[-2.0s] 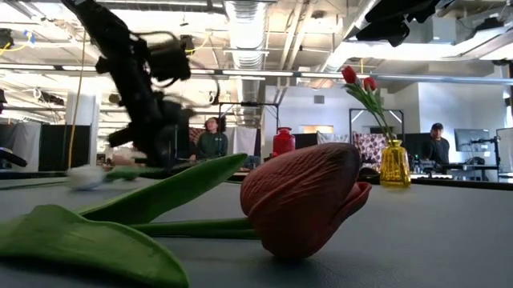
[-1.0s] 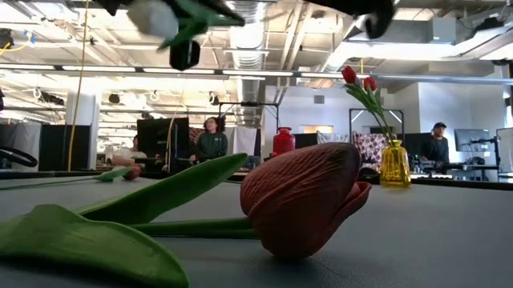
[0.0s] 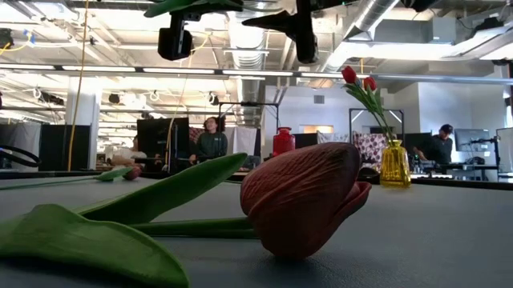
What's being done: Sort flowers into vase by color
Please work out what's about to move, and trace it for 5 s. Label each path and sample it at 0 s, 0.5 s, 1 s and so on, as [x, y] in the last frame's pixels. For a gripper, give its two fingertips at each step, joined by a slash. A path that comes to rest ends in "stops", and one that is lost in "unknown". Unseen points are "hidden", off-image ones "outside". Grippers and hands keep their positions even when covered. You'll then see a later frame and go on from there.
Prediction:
white tulip: [191, 4] [191, 3] hidden hidden hidden hidden [397, 36] [404, 54] [402, 64] [397, 81] [393, 96]
robot's left gripper: [241, 5]/[241, 5] [241, 5]/[241, 5] [239, 6]/outside [207, 29]/[209, 20] [205, 57]/[206, 52] [209, 40]/[209, 33] stops
robot's right gripper: [246, 25]/outside [245, 14]/[244, 4] [246, 13]/[246, 12] outside outside [388, 15]/[388, 16] [391, 55]/[392, 55] [398, 70]/[398, 70] [395, 78]/[396, 78] [391, 90]/[392, 90] [385, 107]/[387, 107]

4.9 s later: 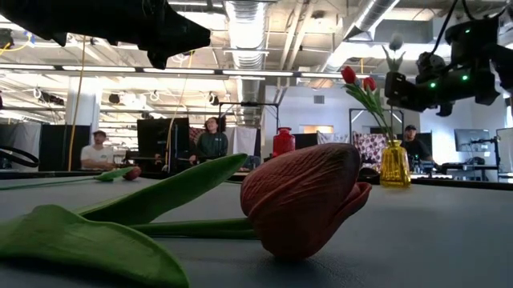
white tulip: [394, 94] [389, 102] [384, 110] [380, 116] stops
robot's left gripper: [209, 41]/[209, 35] [209, 41]/[209, 35] [209, 38]/[209, 32] [209, 36]/[209, 29] [209, 37]/[208, 30] [207, 4]/outside [192, 2]/outside outside outside outside outside
robot's right gripper: [387, 103]/[388, 103] [383, 113]/[386, 114] [382, 118]/[389, 120] [377, 115]/[389, 118] [372, 88]/[381, 92] [356, 11]/[357, 24] outside outside outside outside outside

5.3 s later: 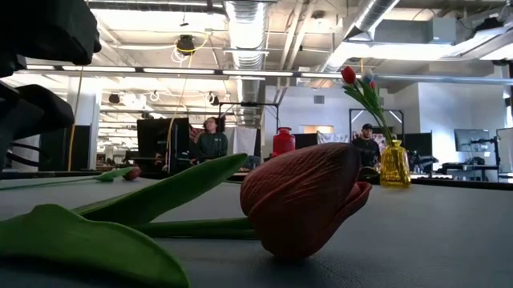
black tulip: [172, 234] [172, 234] [172, 234] [146, 158] [125, 77] [150, 56] [162, 46] [193, 37] [256, 19] [273, 16] [276, 32]
robot's left gripper: outside outside outside [146, 122]/[146, 122] [197, 92]/[197, 92] [225, 75]/[225, 75] [226, 73]/[226, 73] [232, 69]/[233, 66] [221, 45]/[223, 40] [204, 43]/[205, 39] [185, 63]/[185, 59]
robot's right gripper: outside [320, 13]/[306, 16] [323, 10]/[308, 16] [311, 26]/[298, 24] [294, 52]/[285, 38] [264, 92]/[259, 74] [254, 97]/[251, 86] [251, 91]/[251, 91] [262, 44]/[262, 44] [275, 14]/[275, 14] [270, 53]/[270, 54]

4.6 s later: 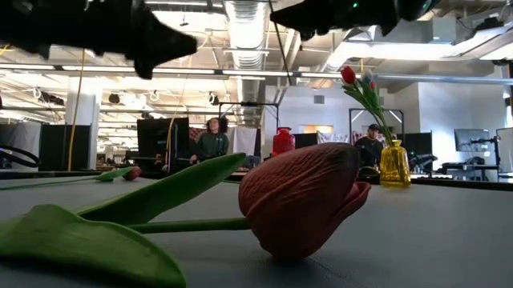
black tulip: [274, 16] [277, 36] [279, 44] [282, 53] [283, 59] [282, 61] [279, 74] [276, 102] [271, 98] stops
robot's left gripper: [196, 48]/[197, 44] [186, 61]/[185, 57] [186, 61]/[185, 57] [185, 64]/[185, 60] [185, 68]/[184, 64] [185, 68]/[184, 64] [185, 69]/[185, 65] [185, 68]/[184, 64] [185, 68]/[184, 64] [184, 73]/[183, 68] [169, 123]/[173, 121]
robot's right gripper: [273, 18]/[273, 18] [276, 60]/[276, 60] [282, 73]/[282, 73] [281, 77]/[281, 77] [281, 74]/[281, 74] [281, 79]/[281, 80] [281, 88]/[282, 89] [280, 102]/[284, 104] [292, 97]/[298, 102] [298, 61]/[298, 70] [311, 52]/[304, 64]

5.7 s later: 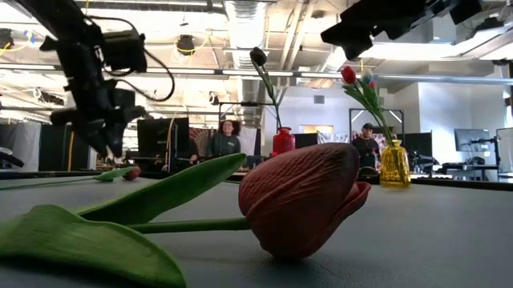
dark red tulip: [92, 178] [92, 178] [115, 155] [153, 118] [189, 69] [186, 22] [208, 20] [218, 20] [220, 20] [223, 20] [241, 14]
robot's left gripper: [105, 157]/[117, 157] [91, 178]/[106, 178] [85, 184]/[94, 185] [129, 168]/[130, 168] [197, 69]/[197, 69] outside outside outside outside outside [240, 3]/outside
robot's right gripper: [342, 20]/[323, 39] [337, 14]/[319, 32] [333, 18]/[317, 36] outside/[317, 18] outside outside/[261, 4] outside/[218, 4] [230, 6]/[227, 26] [227, 5]/[228, 22] [226, 5]/[227, 16] [231, 19]/[231, 19]

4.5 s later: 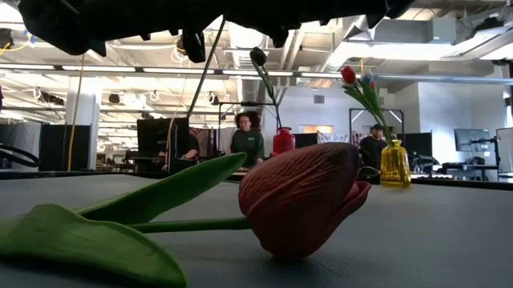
dark red tulip: [223, 20] [241, 14] [278, 17] [299, 28] [297, 45] [290, 66] [292, 86] [296, 92] stops
robot's left gripper: outside [240, 3]/outside [219, 20]/[218, 6] [204, 65]/[208, 60] [204, 66]/[208, 61] [204, 66]/[208, 62] [204, 65]/[208, 62] [204, 65]/[208, 62] [208, 62]/[210, 55] [171, 56]/[156, 34] outside
robot's right gripper: [226, 5]/[227, 16] [231, 19]/[231, 19] [280, 14]/[280, 15] [303, 40]/[303, 40] [294, 65]/[294, 66] [288, 82]/[289, 82] [288, 100]/[290, 101] [311, 93]/[316, 97] [318, 67]/[321, 76] [323, 9]/[318, 29] outside/[309, 14]

